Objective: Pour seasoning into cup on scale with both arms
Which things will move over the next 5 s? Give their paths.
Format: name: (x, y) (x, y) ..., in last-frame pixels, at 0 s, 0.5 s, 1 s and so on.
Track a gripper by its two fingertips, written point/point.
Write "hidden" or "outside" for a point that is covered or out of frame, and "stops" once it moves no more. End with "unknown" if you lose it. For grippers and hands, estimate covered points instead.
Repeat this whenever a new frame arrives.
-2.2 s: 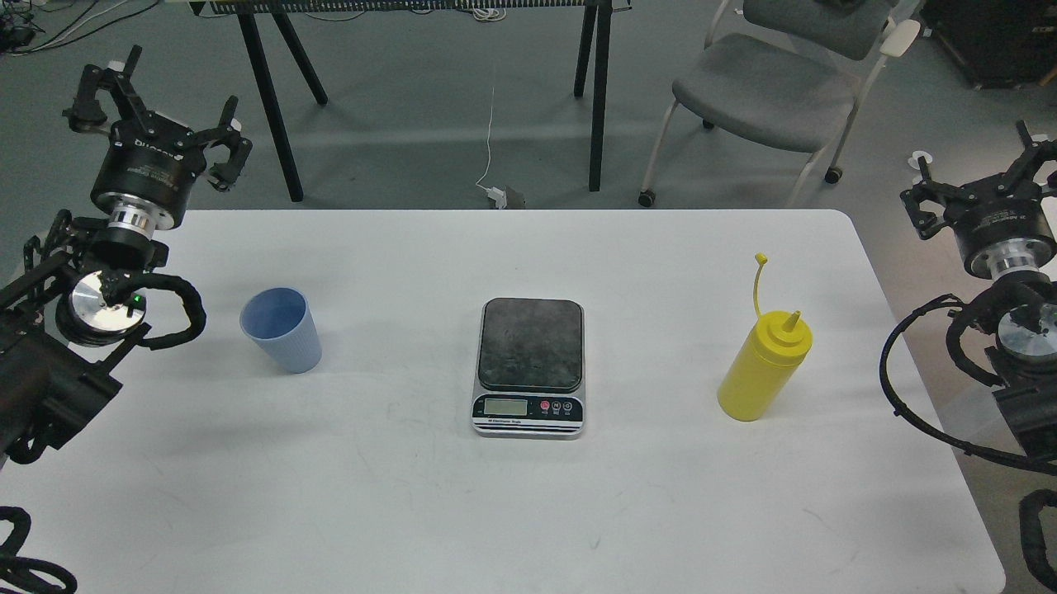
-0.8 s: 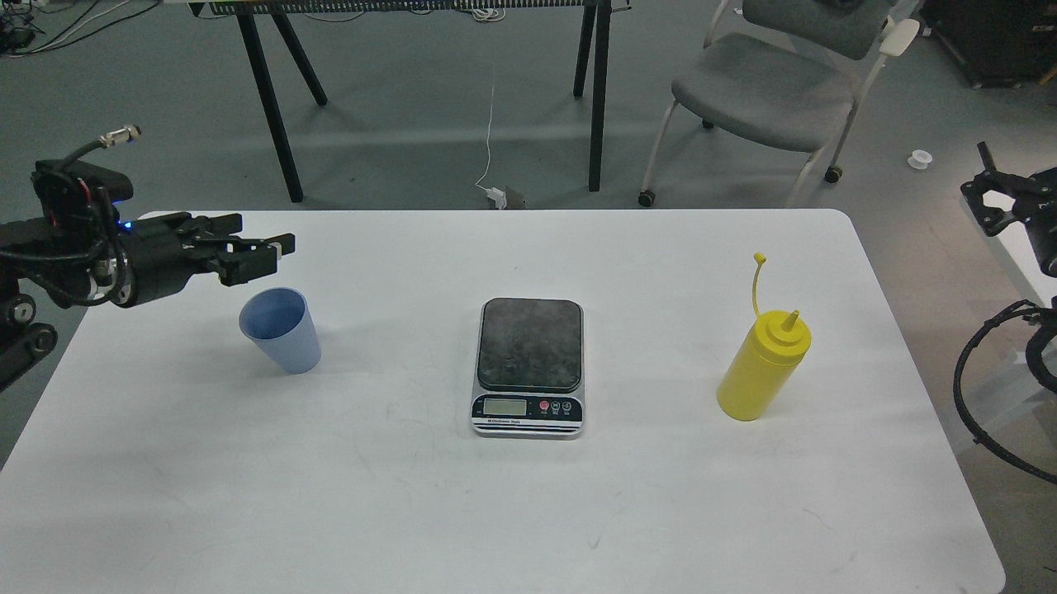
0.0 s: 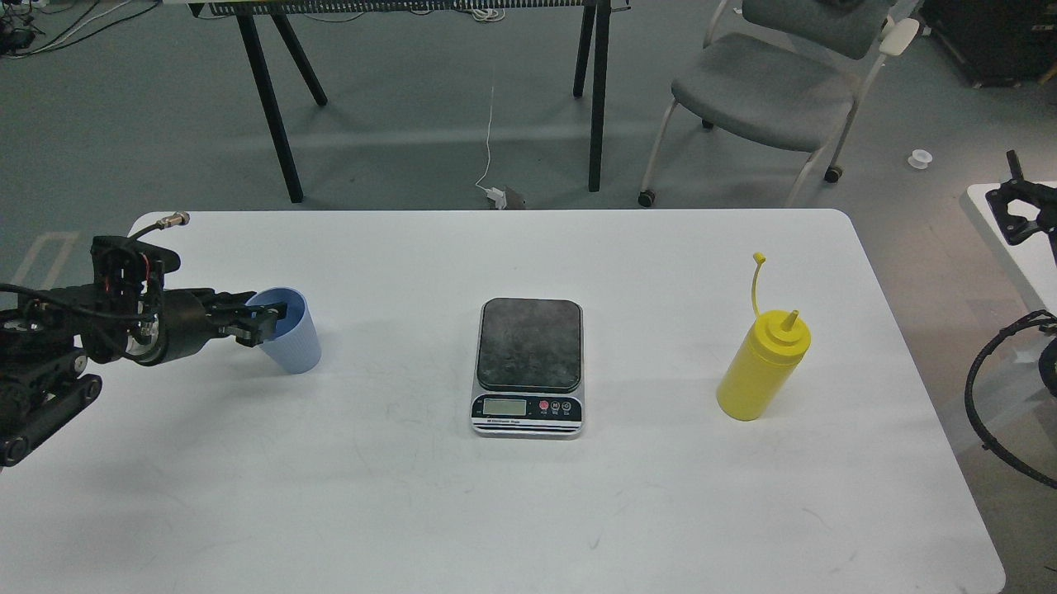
blue plastic cup: (284, 330) (312, 290) (505, 285) (527, 307) (529, 312) stops
yellow squeeze bottle: (763, 365) (763, 365) (763, 365) (763, 365) (763, 365) (763, 365) (763, 365) (763, 365) (763, 365) (794, 303) (809, 158)
robot's left gripper: (280, 310)/(263, 303) (287, 273)/(285, 272) (496, 262)/(494, 259) (531, 291)/(519, 279) (571, 248)/(522, 232) outside/(449, 19) outside outside/(383, 10) outside/(381, 18) outside/(381, 16) outside/(315, 34)
robot's right gripper: outside/(1019, 150) outside/(1024, 160) outside outside outside outside (921, 397)/(844, 413) (826, 395)/(756, 412) (786, 367)/(720, 381) (783, 313)/(751, 319) (857, 69)/(822, 97)

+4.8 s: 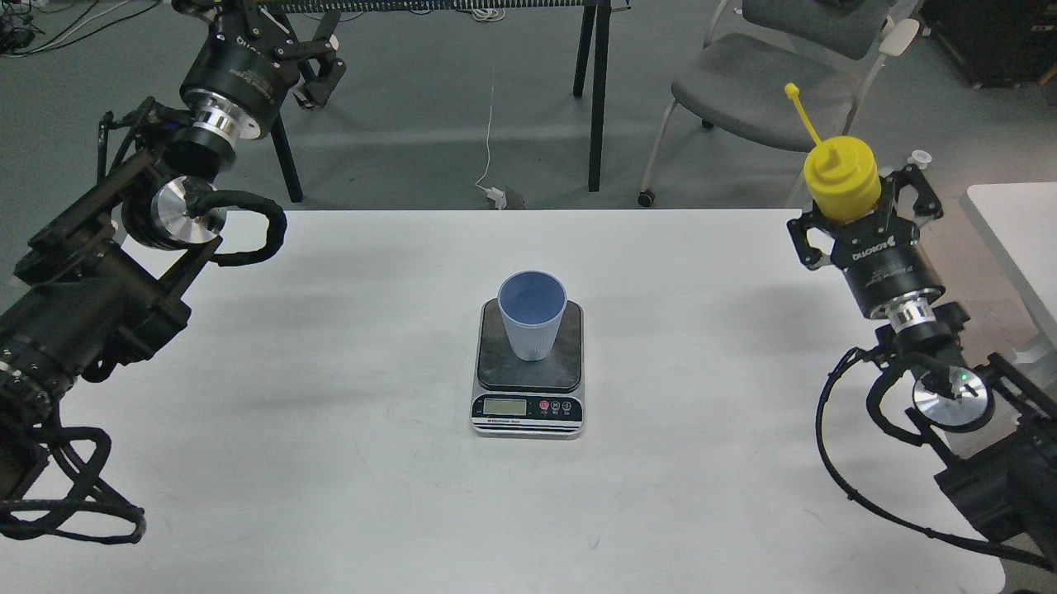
yellow squeeze bottle: (844, 185) (732, 98) (568, 187) (537, 192) (585, 116) (678, 160) (719, 270) (743, 331) (758, 337) (773, 343) (773, 343)
robot's left gripper: outside/(331, 11) (216, 48)/(294, 100) (221, 62)/(298, 113) (222, 62)/(298, 113) (223, 61)/(299, 112) (231, 65)/(306, 117) (235, 69)/(308, 121) (242, 64)/(315, 117) (252, 68)/(323, 121) (273, 69)/(341, 123) (268, 65)/(338, 120)
robot's right gripper: (854, 157)/(817, 175) (700, 59)/(697, 87) (525, 183)/(547, 173) (492, 197)/(515, 182) (547, 89)/(567, 95) (788, 91)/(762, 125) (769, 256)/(735, 273) (755, 306)/(711, 321) (780, 329)/(719, 349) (807, 345)/(738, 361) (857, 379)/(786, 400)

